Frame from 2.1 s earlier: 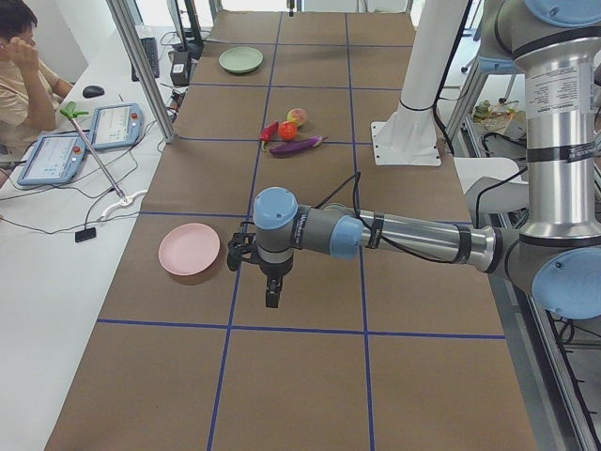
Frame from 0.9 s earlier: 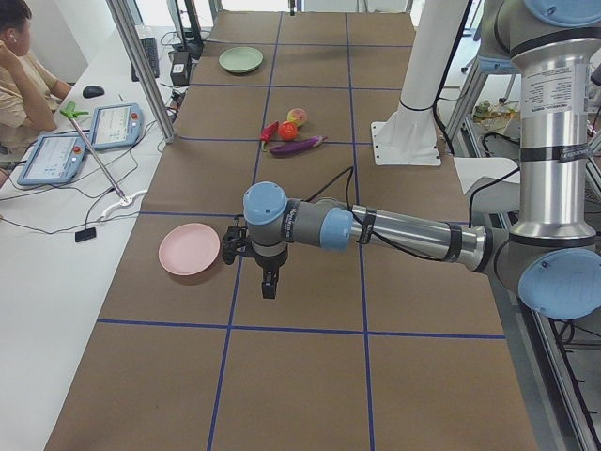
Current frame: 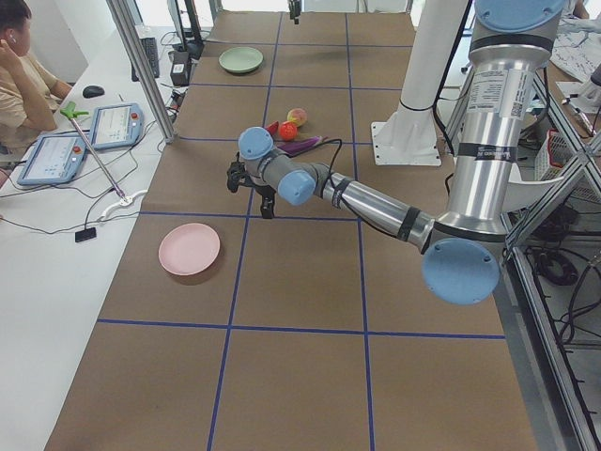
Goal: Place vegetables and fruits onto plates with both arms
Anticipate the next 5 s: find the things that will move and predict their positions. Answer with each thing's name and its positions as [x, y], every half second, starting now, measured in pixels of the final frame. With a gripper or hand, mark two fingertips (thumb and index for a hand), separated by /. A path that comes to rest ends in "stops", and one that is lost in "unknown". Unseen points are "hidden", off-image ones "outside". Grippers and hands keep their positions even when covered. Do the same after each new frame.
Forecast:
purple eggplant: [296, 147] [296, 147] [296, 147] [296, 147] [293, 147] [284, 148] [274, 149] [255, 164] [212, 218] [200, 233] [187, 247]
person's hand: [8, 49]/[3, 40] [8, 49]/[3, 41] [9, 50]/[3, 41] [10, 50]/[4, 41] [10, 50]/[5, 41] [11, 49]/[5, 41] [11, 49]/[5, 41] [11, 49]/[6, 40] [13, 49]/[8, 40] [19, 49]/[16, 38] [26, 50]/[23, 36]
robot's left gripper: [270, 216]/[274, 191] [279, 180]/[281, 158] [277, 164]/[280, 145] [279, 154]/[280, 138] [285, 157]/[285, 143] [286, 157]/[286, 148] [279, 149]/[278, 142] [244, 172]/[243, 164] [196, 233]/[195, 225] [171, 253]/[169, 245] [166, 261]/[163, 248]
robot's right gripper: [296, 25]/[292, 20] [300, 31]/[295, 28] [301, 38]/[297, 35] [303, 40]/[300, 37] [306, 40]/[303, 37] [306, 40]/[303, 37] [301, 41]/[298, 37] [289, 43]/[288, 40] [287, 45]/[285, 41] [286, 48]/[285, 44] [288, 62]/[287, 56]

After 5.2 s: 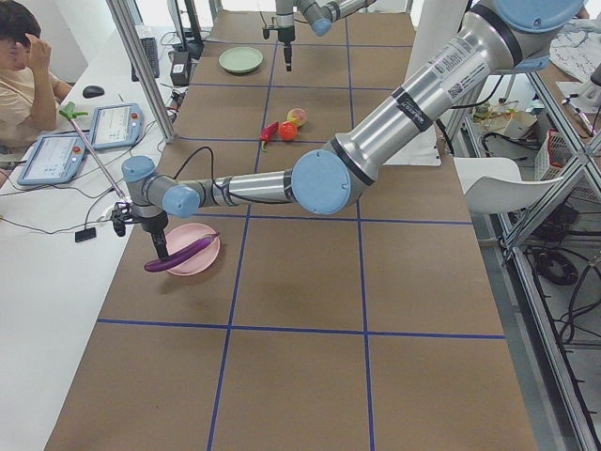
yellow-pink peach: [297, 117] [297, 117] [297, 117] [297, 117] [297, 117] [297, 117] [290, 111] [282, 102] [266, 85] [249, 67] [231, 49]
person's hand: [29, 50]/[26, 35] [26, 47]/[25, 33] [23, 43]/[24, 30] [20, 41]/[21, 29] [17, 40]/[16, 28] [14, 40]/[11, 27] [14, 40]/[10, 28] [16, 41]/[11, 29] stops
robot's left gripper: [164, 259]/[160, 240] [161, 230]/[158, 209] [168, 213]/[165, 192] [171, 210]/[167, 189] [172, 211]/[168, 190] [173, 211]/[169, 190] [175, 205]/[170, 184] [200, 176]/[192, 157] [237, 146]/[224, 131] [259, 137]/[244, 124] [265, 139]/[250, 128]
robot's right gripper: [289, 71]/[289, 65] [294, 94]/[296, 86] [297, 110]/[301, 101] [298, 114]/[302, 106] [296, 120]/[299, 111] [295, 122]/[299, 113] [295, 122]/[298, 113] [277, 103]/[283, 96] [249, 77]/[255, 70] [231, 62]/[237, 53] [226, 54]/[232, 43]

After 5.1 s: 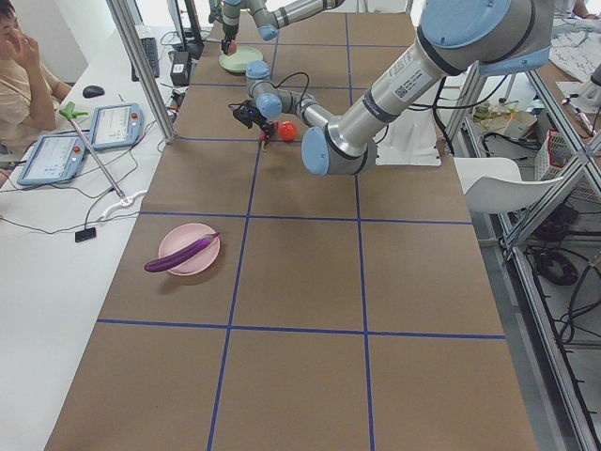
red chili pepper: [269, 133] [269, 133] [269, 133] [259, 134] [232, 138] [205, 143] [189, 170] [176, 205] [166, 235] [172, 238] [174, 240]
robot's left gripper: [265, 139]/[250, 129] [267, 141]/[252, 130] [273, 140]/[258, 130] [272, 138]/[262, 132] [249, 120]/[244, 116] [210, 135]/[204, 130] [173, 198]/[168, 193] [159, 237]/[153, 232] [167, 237]/[162, 231] [178, 224]/[165, 207] [183, 216]/[170, 198]
robot's right gripper: [226, 54]/[232, 43] [228, 54]/[235, 42] [228, 54]/[235, 42] [227, 51]/[233, 40] [226, 47]/[232, 37] [225, 44]/[231, 35] [235, 46]/[241, 39] [241, 48]/[247, 42] [247, 51]/[254, 45] [263, 76]/[272, 71] [276, 109]/[288, 104]

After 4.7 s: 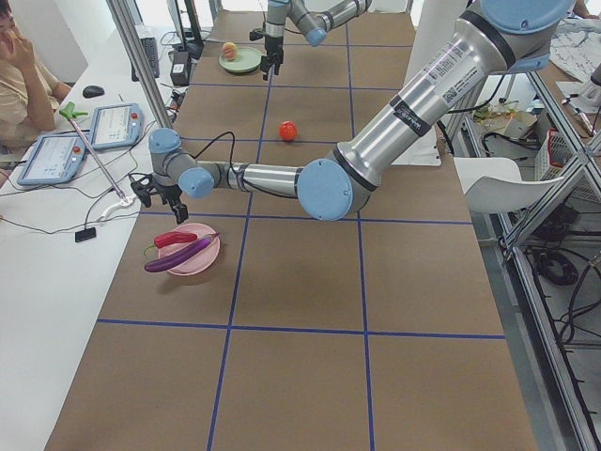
round red fruit: [287, 131] [287, 131] [287, 131] [287, 131] [287, 131] [288, 131] [273, 107] [252, 74] [239, 55] stops
person's hand: [13, 42]/[8, 31] [16, 42]/[12, 31] [18, 42]/[15, 31] [18, 42]/[14, 30] [18, 42]/[14, 30] [17, 42]/[14, 31] [17, 43]/[13, 31] [16, 43]/[13, 32] [18, 44]/[17, 34] stops
robot's left gripper: [181, 219]/[167, 201] [186, 215]/[172, 197] [190, 213]/[176, 195] [191, 208]/[176, 191] [192, 206]/[177, 189] [194, 205]/[178, 188] [198, 193]/[182, 176] [214, 174]/[199, 157] [220, 170]/[205, 152] [222, 169]/[207, 152] [235, 174]/[225, 154]
robot's right gripper: [270, 90]/[280, 85] [275, 116]/[288, 112] [278, 124]/[292, 121] [279, 127]/[294, 123] [280, 129]/[295, 125] [282, 132]/[295, 127] [271, 113]/[283, 109] [240, 68]/[250, 63] [232, 51]/[240, 43] [234, 55]/[242, 45] [237, 45]/[244, 36]

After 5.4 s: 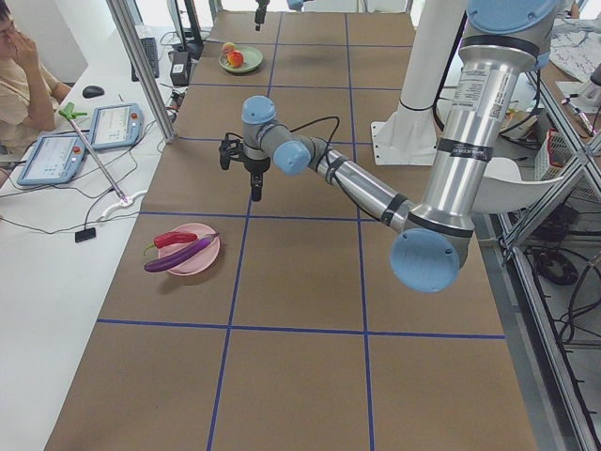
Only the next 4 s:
robot's left gripper: [256, 200]/[256, 178] [272, 231]/[277, 208] [280, 243]/[285, 219] [280, 245]/[286, 221] [279, 244]/[286, 219] [280, 244]/[286, 220] [281, 248]/[287, 223] [272, 278]/[278, 250] [269, 301]/[274, 270]
robot's right gripper: [257, 31]/[261, 25] [279, 23]/[279, 17] [291, 17]/[290, 11] [295, 21]/[293, 14] stops

